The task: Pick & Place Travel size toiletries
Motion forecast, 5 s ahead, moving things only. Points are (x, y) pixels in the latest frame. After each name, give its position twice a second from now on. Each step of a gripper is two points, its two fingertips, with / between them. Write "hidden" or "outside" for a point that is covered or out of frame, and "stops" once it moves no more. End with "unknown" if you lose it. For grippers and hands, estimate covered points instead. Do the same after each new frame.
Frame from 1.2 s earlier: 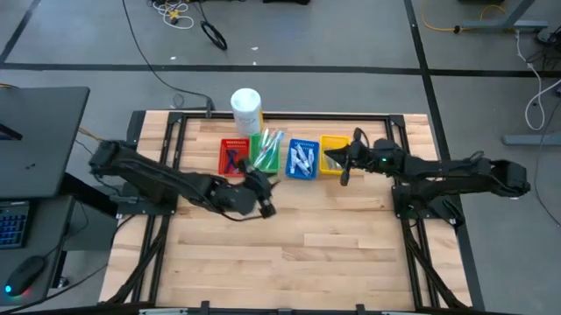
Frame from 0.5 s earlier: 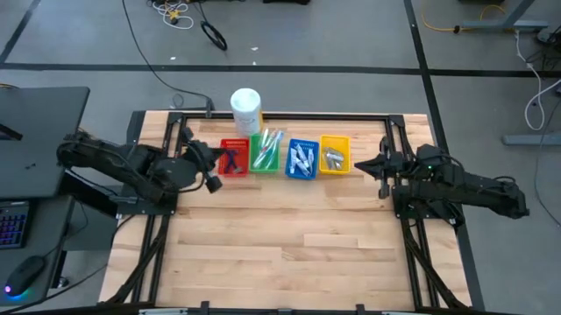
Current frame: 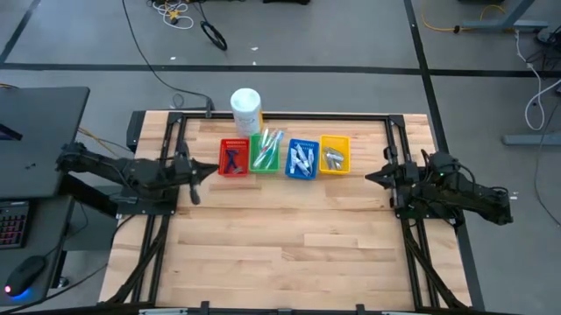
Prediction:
robot's left gripper: (220, 165)/(220, 165) (212, 173)/(212, 174) (213, 184)/(213, 184) stops
robot's right gripper: (365, 176)/(365, 176) (362, 187)/(362, 187) (357, 188)/(357, 188) stops

